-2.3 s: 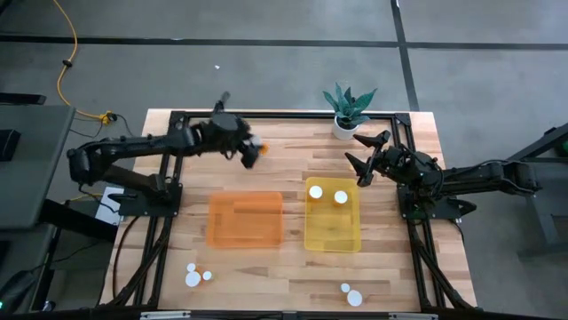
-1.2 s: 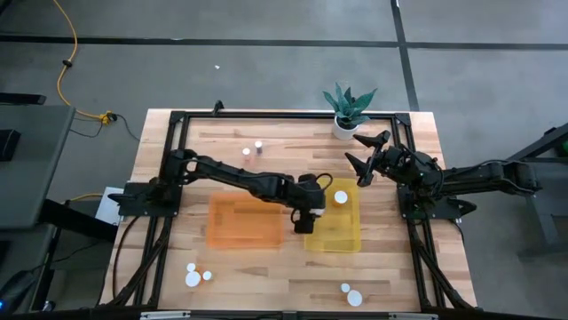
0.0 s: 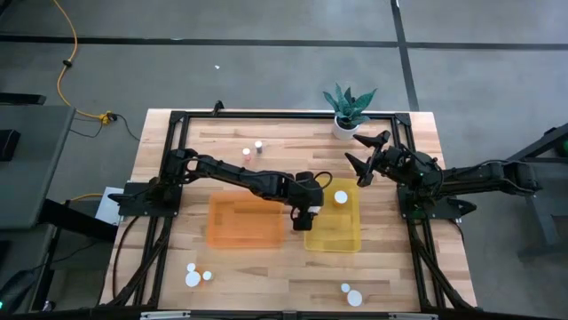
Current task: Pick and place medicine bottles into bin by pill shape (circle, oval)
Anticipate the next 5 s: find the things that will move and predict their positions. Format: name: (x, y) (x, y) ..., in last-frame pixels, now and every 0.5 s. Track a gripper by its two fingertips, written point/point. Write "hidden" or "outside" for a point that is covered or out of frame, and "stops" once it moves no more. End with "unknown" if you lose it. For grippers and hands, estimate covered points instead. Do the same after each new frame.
robot's left gripper: (317, 198)/(317, 214) (313, 175)/(314, 194) (263, 157)/(265, 176) (245, 154)/(248, 172) (248, 157)/(249, 175) (240, 205)/(239, 222) (204, 254)/(204, 274) (188, 276)/(189, 296) (191, 273)/(191, 293) stops
robot's right gripper: (345, 153)/(353, 136) (345, 153)/(352, 137) (344, 154)/(351, 138) (344, 154)/(351, 138) (344, 154)/(351, 138) (344, 154)/(351, 138) (343, 155)/(350, 138) (342, 156)/(349, 140) (339, 161)/(344, 147) stops

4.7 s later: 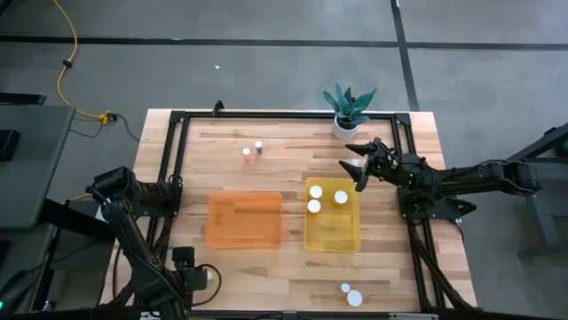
amber pill bottle with white cap: hidden hidden hidden hidden hidden hidden (210, 236) (286, 214) (313, 218) hidden hidden
robot's left gripper: (194, 271)/(193, 290) (195, 271)/(193, 290) (195, 270)/(193, 290) (197, 269)/(194, 288) (196, 270)/(193, 288) (193, 266)/(191, 278) (206, 227)/(206, 241) (284, 204)/(282, 218) (313, 208)/(309, 220) (312, 215)/(308, 226) (312, 214)/(308, 227)

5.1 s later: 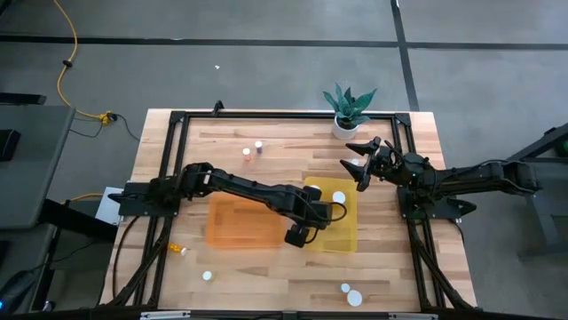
robot's left gripper: (312, 213)/(307, 228) (311, 199)/(308, 219) (287, 188)/(289, 210) (248, 147)/(258, 161) (239, 147)/(250, 155) (239, 147)/(251, 154) (242, 147)/(252, 152) stops

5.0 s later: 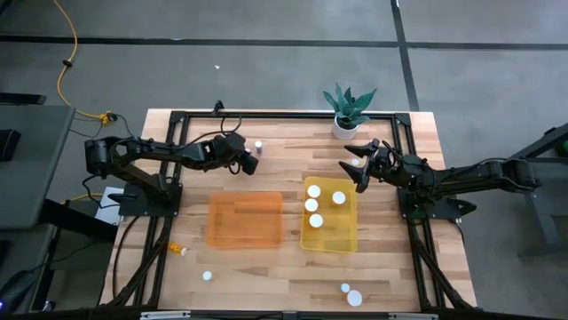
small bottle of pink pills: (248, 155) (249, 155) (253, 179) (254, 218) stops
robot's left gripper: (245, 149)/(250, 153) (247, 149)/(251, 152) (252, 167)/(255, 171) (253, 216)/(253, 223) (253, 215)/(254, 222) (253, 214)/(254, 226) (255, 171)/(260, 184) (257, 136)/(265, 145) (259, 135)/(266, 143) (254, 133)/(263, 140) (256, 138)/(265, 144)

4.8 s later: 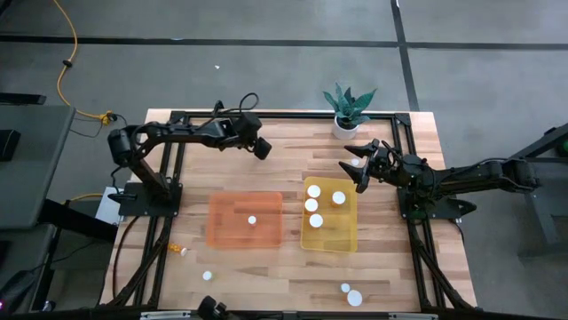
robot's left gripper: (254, 135)/(263, 142) (257, 141)/(265, 147) (257, 140)/(263, 145) (266, 142)/(269, 145) (299, 188)/(299, 194) (329, 208)/(329, 215) (329, 203)/(329, 209) (329, 203)/(329, 209) (329, 203)/(329, 214) (306, 188)/(306, 201) (261, 169)/(263, 183)

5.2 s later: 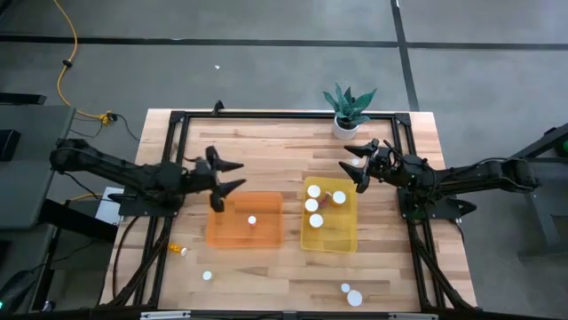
small bottle of green pills: (208, 276) (208, 276) (208, 276) (208, 276) hidden hidden hidden hidden hidden hidden (238, 236)
robot's left gripper: (244, 166)/(246, 179) (235, 159)/(237, 172) (238, 213)/(235, 227) (209, 256)/(206, 271) (208, 269)/(206, 284) (207, 269)/(205, 284) (211, 270)/(209, 284) (209, 271)/(207, 285) (208, 271)/(207, 281) (211, 271)/(209, 278) (234, 228)/(233, 235)

